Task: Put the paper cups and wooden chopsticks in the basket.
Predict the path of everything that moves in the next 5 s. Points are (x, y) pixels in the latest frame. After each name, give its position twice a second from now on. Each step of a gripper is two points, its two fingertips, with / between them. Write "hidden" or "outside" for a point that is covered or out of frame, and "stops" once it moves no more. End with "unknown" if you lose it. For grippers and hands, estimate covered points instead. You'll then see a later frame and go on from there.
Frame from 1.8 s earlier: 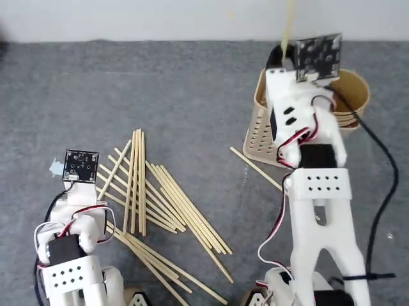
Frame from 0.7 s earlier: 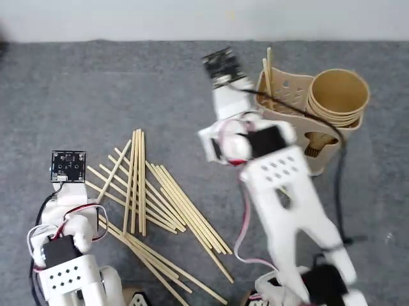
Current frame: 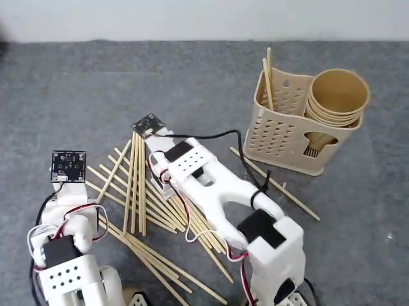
wooden chopstick: (196, 210) (196, 210) (204, 216) (210, 222) (213, 223) (211, 221) (209, 218) (214, 193) (225, 143) (239, 80) (288, 41)
wooden chopstick: (191, 210) (190, 210) (195, 218) (200, 225) (201, 225) (203, 222) (204, 220) (211, 194) (221, 144) (236, 80) (284, 41)
wooden chopstick: (186, 208) (183, 208) (190, 216) (195, 221) (195, 221) (198, 217) (200, 214) (206, 186) (216, 132) (235, 67) (286, 32)
right gripper: (170, 190)/(185, 179) (167, 190)/(181, 180) (174, 187)/(187, 178) (178, 187)/(191, 178) (176, 193)/(189, 184) (179, 191)/(190, 185) (183, 190)/(191, 185) (197, 171)/(204, 167) (210, 119)/(220, 114) (224, 43)/(236, 40) (281, 0)/(294, 0)

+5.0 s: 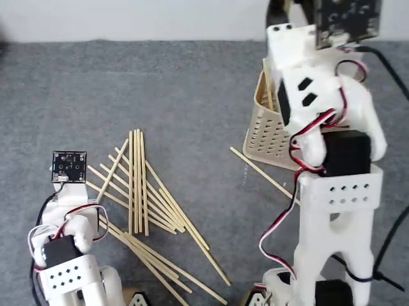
wooden chopstick: (288, 41) (291, 57) (292, 99) (293, 107) (293, 107) (293, 107) (293, 107) (293, 107) (293, 107) (293, 107) hidden
wooden chopstick: (284, 41) (289, 59) (274, 89) (271, 96) (271, 96) (271, 96) (271, 96) (271, 96) (271, 96) (271, 96) hidden
wooden chopstick: (286, 32) (291, 48) hidden (272, 102) stops
wooden chopstick: (177, 205) (177, 205) (177, 205) (177, 205) (177, 205) (177, 205) (177, 205) (178, 205) (192, 196) (218, 136) (266, 54)
wooden chopstick: (195, 237) (195, 237) (195, 237) (195, 237) (195, 237) (195, 237) (196, 237) (196, 237) (213, 232) (235, 180) (267, 101)
right gripper: (281, 0)/(294, 0) (293, 18)/(304, 17) (267, 43)/(294, 38) (219, 129)/(243, 121) (173, 182)/(190, 169) (166, 201)/(180, 189) (166, 201)/(178, 191) (170, 199)/(176, 194) (185, 188)/(190, 184) (214, 138)/(222, 135) (259, 55)/(271, 52)

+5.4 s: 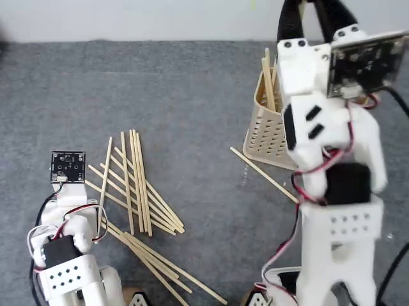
wooden chopstick: (302, 3) (277, 51) hidden hidden (268, 106) (268, 106) (268, 106) (268, 106) (268, 106) hidden hidden
wooden chopstick: (299, 45) (278, 80) hidden hidden (267, 109) (267, 109) (267, 109) (267, 109) (267, 109) hidden hidden
wooden chopstick: (144, 184) (144, 184) (144, 184) (144, 184) (144, 184) (144, 184) (150, 183) (168, 178) (191, 159) (210, 124) (228, 88)
wooden chopstick: (140, 180) (140, 180) (140, 180) (140, 180) (140, 180) (140, 180) (146, 180) (164, 177) (187, 158) (206, 122) (225, 87)
wooden chopstick: (136, 181) (136, 181) (136, 181) (136, 181) (136, 181) (136, 181) (143, 182) (162, 178) (175, 171) (179, 171) (183, 171)
wooden chopstick: (127, 183) (127, 183) (127, 183) (127, 183) (127, 183) (127, 183) (131, 181) (142, 180) (148, 181) stops
wooden chopstick: (149, 187) (149, 187) (149, 187) (149, 187) (149, 187) (149, 187) (151, 186) (158, 185) (162, 186) stops
right gripper: (297, 0)/(308, 0) (273, 48)/(281, 47) (235, 90)/(256, 85) (194, 148)/(219, 138) (159, 197)/(177, 185) (141, 191)/(159, 181) (141, 183)/(155, 176) (163, 177)/(170, 173) (184, 153)/(192, 150) (202, 118)/(212, 115) (220, 82)/(232, 80)

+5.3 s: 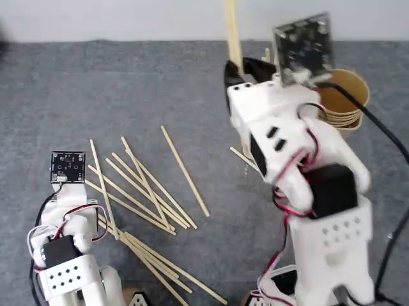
wooden chopstick: (240, 67) (270, 58) (290, 61) (275, 101) stops
wooden chopstick: (236, 66) (267, 57) (288, 60) (270, 99) stops
wooden chopstick: (185, 171) (178, 174) (173, 177) stops
wooden chopstick: (275, 184) (275, 184) (275, 184) (275, 184) (275, 184) (275, 184) hidden hidden hidden hidden (263, 186)
right gripper: (231, 61)/(245, 59) (263, 52)/(275, 51) (287, 48)/(300, 47) (282, 72)/(304, 68) (272, 137)/(296, 130) (275, 198)/(292, 182) (266, 194)/(277, 178) (265, 188)/(274, 173) (265, 186)/(273, 175) (264, 187)/(270, 178) (263, 187)/(267, 181)

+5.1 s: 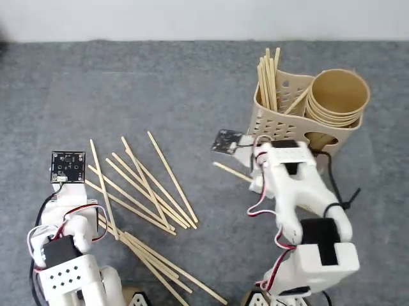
wooden chopstick: (146, 183) (146, 183) (146, 183) (146, 183) (146, 183) (146, 183) (146, 183) (147, 183) (154, 182) (161, 181) (165, 185)
wooden chopstick: (263, 186) (255, 174) (258, 132) (276, 68) (279, 75) (268, 111) stops
wooden chopstick: (161, 189) (161, 189) (161, 189) (161, 189) (161, 189) (161, 189) (161, 189) (162, 188) (165, 187) (168, 186) (173, 186)
wooden chopstick: (151, 190) (151, 190) (151, 190) (151, 190) (151, 190) (151, 190) (151, 190) (152, 189) (157, 187) (163, 185) (161, 187)
right gripper: (263, 187)/(266, 182) (253, 176)/(257, 170) (254, 132)/(260, 127) (271, 65)/(279, 62) (280, 54)/(298, 50) (255, 91)/(285, 84) (199, 153)/(222, 143) (168, 185)/(184, 174) (166, 184)/(177, 176) (163, 183)/(171, 178) (167, 180)/(173, 176)

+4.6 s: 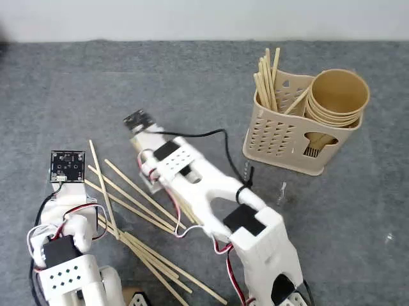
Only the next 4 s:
wooden chopstick: (166, 178) (170, 174) (173, 170) (177, 153) (184, 102) (224, 48) (280, 40) (290, 62) hidden
wooden chopstick: (162, 181) (166, 186) (169, 192) (171, 195) stops
wooden chopstick: (169, 185) (174, 186) (180, 186) (188, 176) (194, 169) (189, 183) stops
wooden chopstick: (164, 184) (160, 188) (156, 192) stops
right gripper: (163, 182)/(169, 178) (169, 180)/(175, 175) (174, 177)/(180, 173) (181, 163)/(187, 159) (188, 114)/(197, 110) (220, 55)/(231, 52) (275, 42)/(284, 40) (288, 57)/(307, 56) (219, 105)/(247, 98)

